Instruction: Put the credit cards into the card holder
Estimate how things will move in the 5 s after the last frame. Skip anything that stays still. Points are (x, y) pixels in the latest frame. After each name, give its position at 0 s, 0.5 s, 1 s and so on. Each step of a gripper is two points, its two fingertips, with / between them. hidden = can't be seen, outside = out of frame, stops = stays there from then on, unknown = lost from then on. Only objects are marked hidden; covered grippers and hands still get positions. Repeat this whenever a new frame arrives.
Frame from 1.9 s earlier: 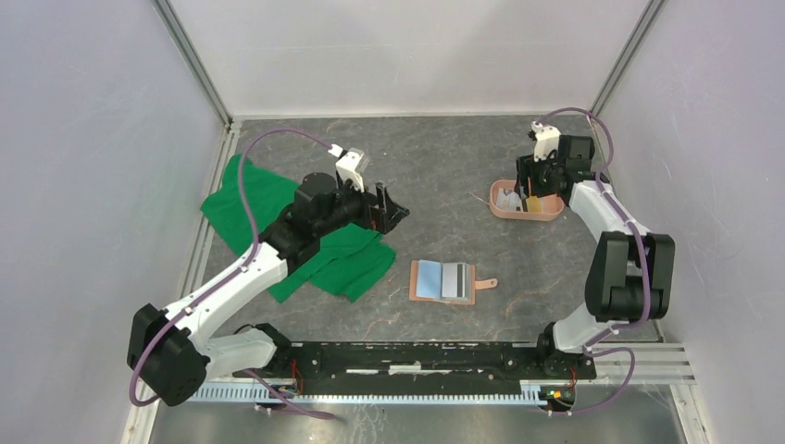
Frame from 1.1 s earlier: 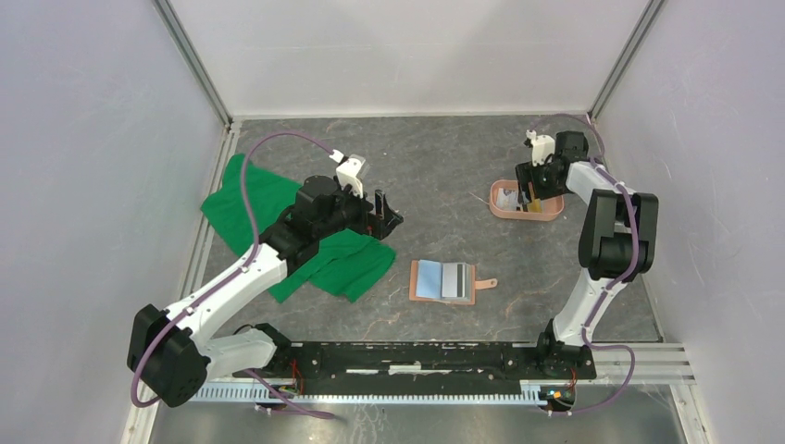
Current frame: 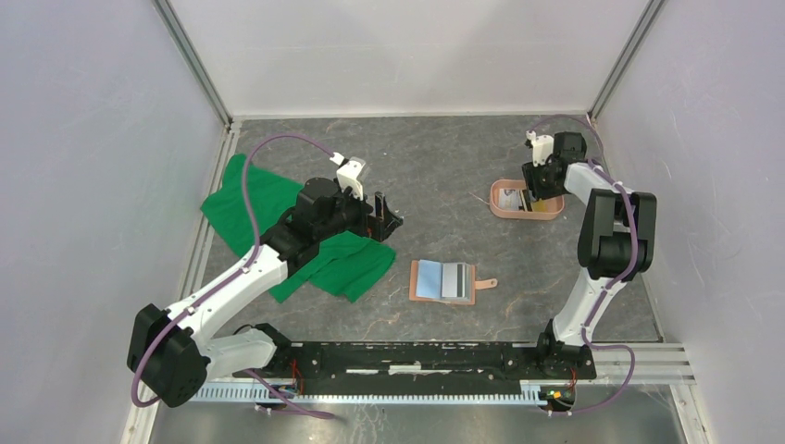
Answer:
black and gold card: (531, 201) (531, 201) (531, 201) (531, 201) (533, 201) (536, 198) (539, 195) (534, 192) (514, 183) (485, 192) (477, 194)
robot's left gripper: (374, 209)/(400, 220) (374, 209)/(400, 220) (374, 211)/(400, 221) (374, 212)/(400, 223) (374, 212)/(400, 223) (374, 212)/(400, 223) (374, 213)/(400, 224) (392, 214)/(414, 223) (430, 198)/(444, 201) (457, 190)/(465, 189) (467, 189)/(470, 189)
robot's right gripper: (531, 198)/(544, 194) (538, 193)/(544, 191) (525, 197)/(543, 193) (516, 202)/(538, 197) (522, 201)/(536, 197) (529, 198)/(537, 196) (539, 192)/(540, 192) (541, 186)/(541, 186) (515, 180)/(515, 180) (489, 188)/(489, 188) (482, 189)/(482, 189)

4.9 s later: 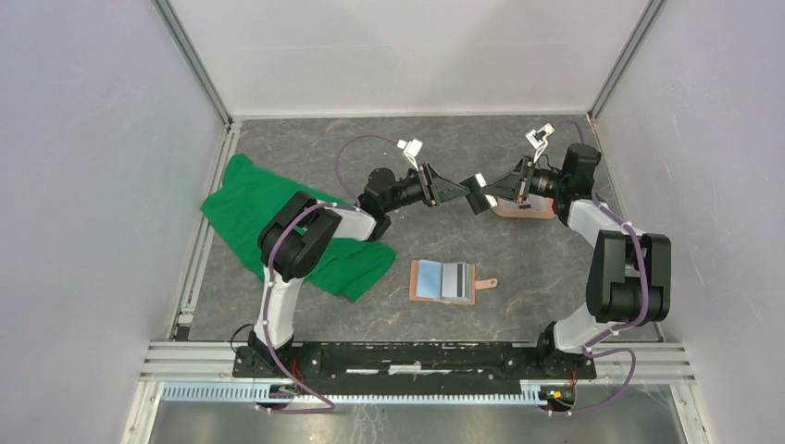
black and gold card: (477, 194) (478, 194) (465, 190) (462, 194) (458, 199) (457, 202) (455, 204) (455, 204) (455, 202) (461, 199) (467, 195)
robot's left gripper: (465, 190)/(469, 190) (470, 188)/(470, 188) (458, 185)/(458, 185) (459, 192)/(459, 192) (459, 200)/(459, 196) (461, 201)/(461, 201) (459, 199)/(459, 199) (457, 199)/(457, 199) (456, 198)/(456, 198) stops
robot's right gripper: (482, 189)/(482, 189) (481, 190)/(481, 190) (476, 198)/(477, 195) (469, 202)/(469, 202) (464, 203)/(464, 203) (459, 206)/(459, 206) (462, 207)/(464, 204) stops

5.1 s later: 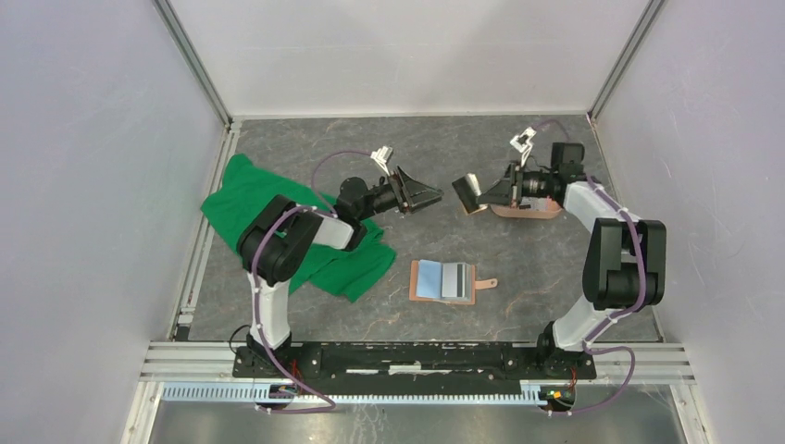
pink oval tray: (527, 199) (527, 199) (527, 199) (527, 199) (527, 199) (525, 199) (515, 204) (512, 206) (511, 206) (509, 205) (506, 210)
black and gold card: (469, 194) (514, 188) (532, 191) (536, 198) (538, 201) (537, 201) (527, 204) (524, 206) (523, 205) stops
silver card: (515, 197) (515, 197) (514, 198) (513, 198) (512, 199) (511, 199) (499, 207) (496, 208) (495, 209) (494, 210) (492, 215)
robot's left gripper: (440, 195)/(442, 191) (408, 192)/(417, 193) (397, 205)/(408, 207) (394, 206)/(406, 209) (376, 200)/(393, 204) (374, 206)/(393, 209) (376, 209)/(393, 213) (378, 209)/(395, 211) (379, 210)/(396, 213) (383, 216)/(398, 216) (387, 218)/(401, 217)
robot's right gripper: (478, 198)/(478, 198) (531, 190)/(531, 189) (540, 193)/(541, 193) (534, 191)/(544, 184) (506, 193)/(521, 186) (501, 194)/(516, 190) (488, 199)/(499, 197) (489, 199)/(499, 197) (503, 202)/(519, 196) (492, 200)/(507, 192) (488, 204)/(495, 199)

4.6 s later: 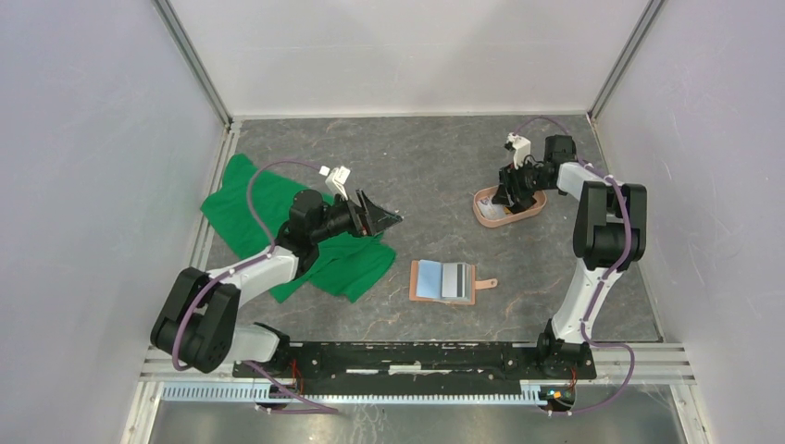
pink oval tray: (509, 205) (505, 212) (502, 219) (502, 220) (502, 220) (498, 222) (493, 225) stops
black and gold card: (520, 202) (516, 207) (512, 211) (512, 211) (512, 212) (508, 215) (504, 219) stops
silver card: (494, 210) (491, 216) (488, 223) (489, 224) (489, 224) (486, 227) (481, 230) stops
robot's left gripper: (385, 218)/(400, 218) (387, 218)/(401, 217) (388, 218)/(402, 217) (390, 221)/(404, 219) (392, 222)/(406, 221) (395, 225)/(409, 224) (396, 225)/(410, 224) (400, 227)/(414, 228) (415, 241)/(430, 241) (442, 235)/(459, 233) (449, 246)/(462, 244)
robot's right gripper: (492, 201)/(505, 192) (487, 206)/(493, 202) (482, 207)/(485, 205) (482, 207)/(484, 205) (492, 215)/(498, 210) (495, 217)/(503, 210) (487, 225)/(493, 219) (479, 223)/(484, 218) (486, 222)/(494, 216) (488, 228)/(495, 222) (480, 232)/(485, 228)

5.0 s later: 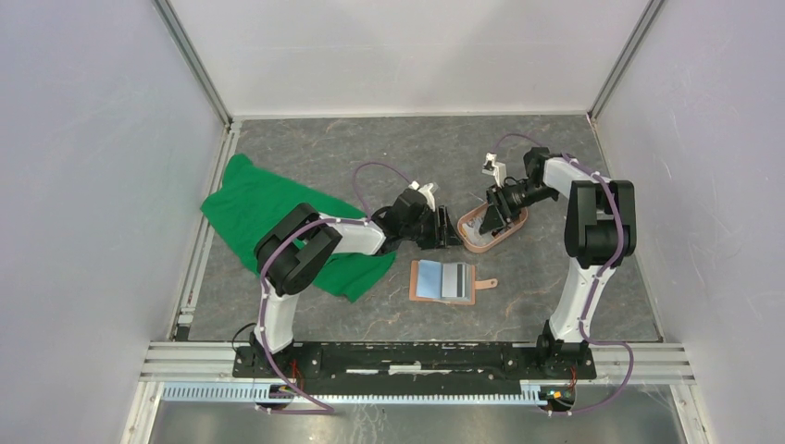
black and gold card: (503, 220) (501, 221) (497, 224) (493, 228) (493, 228) (493, 228) (493, 228) (483, 232) (480, 233) (480, 233) hidden
silver card: (478, 228) (476, 227) (473, 227) (468, 227) (469, 226) (472, 226) (470, 226) (470, 216) (454, 232) (440, 261) (441, 272)
robot's left gripper: (449, 245)/(462, 244) (451, 244)/(462, 242) (454, 244)/(463, 243) (453, 243)/(462, 242) (437, 237)/(450, 235) (453, 225)/(462, 223) (460, 224)/(460, 224) (464, 214)/(464, 214) (454, 201)/(454, 201) (431, 259)/(431, 259) (432, 267)/(432, 267)
robot's right gripper: (480, 231)/(485, 227) (490, 223)/(498, 217) (475, 235)/(480, 231) (473, 234)/(479, 230) (473, 233)/(479, 230) (473, 233)/(479, 230) (474, 232)/(480, 228) (496, 212)/(503, 205) (494, 214)/(496, 193) (468, 255)/(463, 232) (452, 268)/(448, 255)

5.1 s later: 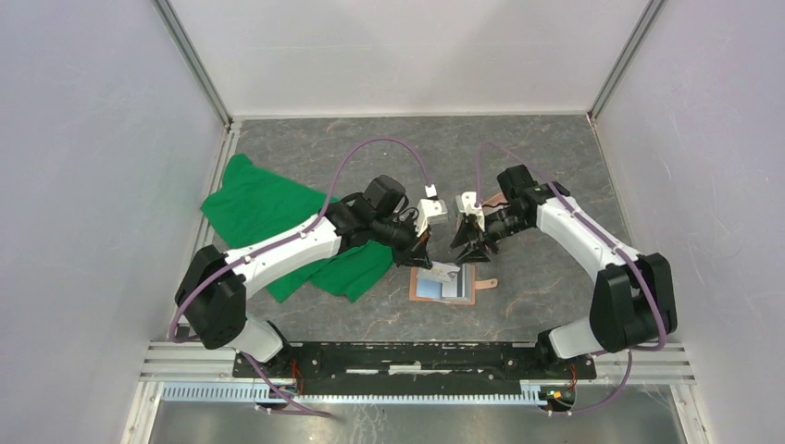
silver card: (442, 272) (438, 269) (441, 263) (446, 247) (448, 236) (448, 235) (447, 239) (442, 251) (443, 248) (446, 256) (453, 275)
robot's left gripper: (431, 267)/(431, 267) (433, 263)/(433, 263) (423, 243)/(435, 268) (401, 241)/(414, 250) (433, 251)/(440, 248) (444, 239)/(445, 238) (443, 241)/(443, 241) (437, 256)/(437, 256) (439, 250)/(439, 252) (393, 222)/(410, 238) (392, 262)/(406, 266)
robot's right gripper: (454, 261)/(450, 245) (451, 270)/(445, 252) (446, 262)/(446, 262) (454, 257)/(454, 257) (454, 237)/(454, 237) (453, 238)/(453, 238) (453, 245)/(454, 233) (451, 259)/(450, 249) (449, 256)/(449, 256) (452, 262)/(452, 262) (460, 289)/(460, 289)

